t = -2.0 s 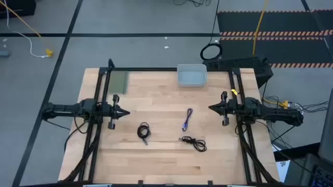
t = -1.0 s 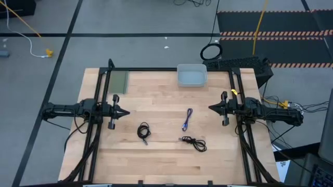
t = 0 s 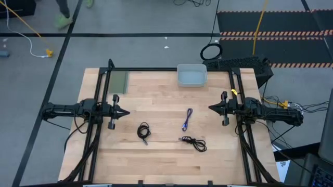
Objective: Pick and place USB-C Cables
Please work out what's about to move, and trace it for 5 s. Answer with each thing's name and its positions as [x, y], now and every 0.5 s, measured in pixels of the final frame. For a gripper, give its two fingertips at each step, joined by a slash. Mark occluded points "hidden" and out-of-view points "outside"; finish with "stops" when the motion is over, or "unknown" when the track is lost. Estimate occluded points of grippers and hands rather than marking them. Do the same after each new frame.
robot's left gripper: [130, 113]/[130, 114] [130, 113]/[130, 114] [129, 110]/[129, 111] [120, 102]/[119, 103] [106, 91]/[106, 91] [103, 88]/[103, 89] [103, 88]/[103, 89] [104, 88]/[103, 88] [109, 88]/[108, 89] [120, 93]/[119, 94] [126, 91]/[126, 92]
robot's right gripper: [208, 108]/[208, 108] [208, 108]/[208, 108] [208, 108]/[208, 108] [209, 108]/[209, 108] [209, 107]/[209, 107] [209, 107]/[209, 107] [213, 106]/[213, 106] [222, 92]/[222, 92] [222, 71]/[222, 71] [217, 76]/[217, 76] [208, 87]/[208, 87]

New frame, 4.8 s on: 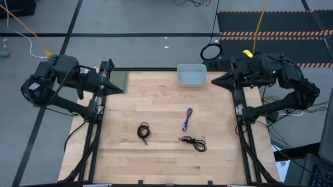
robot's left gripper: [124, 91]/[124, 92] [132, 96]/[132, 97] [144, 102]/[144, 103] [145, 118]/[145, 119] [148, 126]/[148, 127] [143, 130]/[143, 131] [143, 134]/[141, 138] [144, 133]/[141, 141] [143, 133]/[139, 140] [144, 134]/[143, 137] [146, 134]/[144, 136]
robot's right gripper: [212, 82]/[212, 82] [204, 94]/[204, 94] [204, 98]/[204, 98] [202, 111]/[202, 111] [198, 121]/[198, 121] [194, 125]/[194, 125] stops

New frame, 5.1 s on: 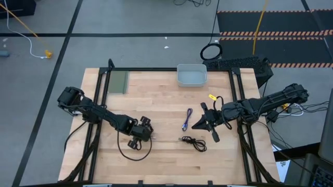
round coiled black cable: [147, 131] [159, 125] [166, 111] [173, 106] [175, 108] [177, 111] [178, 112] [179, 114] [180, 114] [181, 114] [182, 102]
robot's left gripper: [147, 134]/[146, 136] [159, 128]/[158, 130] [167, 114]/[167, 117] [174, 109]/[173, 112] [176, 114]/[175, 117] [178, 117]/[177, 120] [179, 118]/[178, 121] [179, 118]/[178, 121] [181, 113]/[178, 120] [169, 104]/[168, 114] [157, 105]/[156, 114]
robot's right gripper: [192, 127]/[192, 127] [191, 123]/[191, 123] [189, 109]/[189, 109] [189, 105]/[189, 105] [189, 105]/[189, 105] [184, 115]/[183, 108] [181, 116]/[180, 108] [180, 117]/[180, 114] [180, 116]/[180, 114] [181, 114]/[181, 112] [181, 102]/[181, 100]

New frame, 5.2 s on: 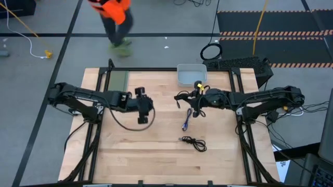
round coiled black cable: [183, 98] [181, 85] [189, 73] [191, 71] [192, 69] [193, 73] [194, 75] stops
robot's left gripper: [152, 101]/[153, 108] [149, 95]/[150, 100] [150, 94]/[151, 99] [151, 93]/[152, 98] [152, 93]/[152, 98] [152, 93]/[152, 98] [151, 93]/[152, 98] [151, 93]/[152, 98] [151, 93]/[152, 98] [151, 94]/[152, 99] [152, 98]/[152, 103]
robot's right gripper: [181, 97]/[181, 95] [181, 83]/[181, 81] [189, 73]/[190, 71] [192, 68]/[193, 66] [189, 67]/[190, 66] [190, 72]/[191, 71] [191, 74]/[192, 73] [193, 75]/[195, 72] [193, 72]/[195, 68] [190, 73]/[192, 69] [193, 89]/[194, 84]

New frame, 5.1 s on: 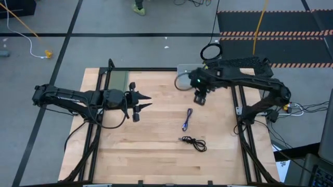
robot's left gripper: [152, 99]/[152, 104] [152, 105]/[152, 110] [153, 111]/[153, 117] [158, 121]/[158, 127] [168, 125]/[167, 131] [176, 128]/[175, 134] [177, 127]/[176, 132] [177, 123]/[176, 128] stops
robot's right gripper: [194, 93]/[196, 88] [196, 110]/[198, 104] [194, 125]/[193, 119] [198, 125]/[198, 119] [201, 124]/[201, 118] [207, 126]/[208, 121] [206, 133]/[207, 128] [198, 139]/[198, 134] [198, 142]/[198, 137] [198, 146]/[198, 141] [198, 146]/[198, 141]

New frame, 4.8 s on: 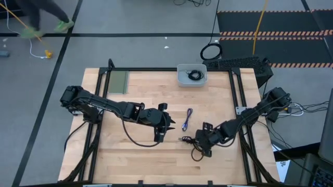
long bundled black cable: [194, 143] [194, 143] [194, 142] [198, 133] [204, 117] [208, 111] [203, 103] [197, 87] [193, 71] [193, 66] [193, 69]
robot's left gripper: [175, 123]/[175, 128] [175, 123]/[175, 128] [175, 123]/[175, 128] [170, 121]/[170, 126] [170, 119]/[169, 124] stops
robot's right gripper: [198, 145]/[198, 140] [198, 145]/[199, 141] [198, 142]/[198, 142] [203, 133]/[203, 133] [212, 118]/[212, 118] [218, 113]/[218, 112] [212, 106]/[212, 105] [203, 89]/[203, 88] [197, 69]/[197, 68] [198, 66]/[198, 65] [198, 69]/[198, 69]

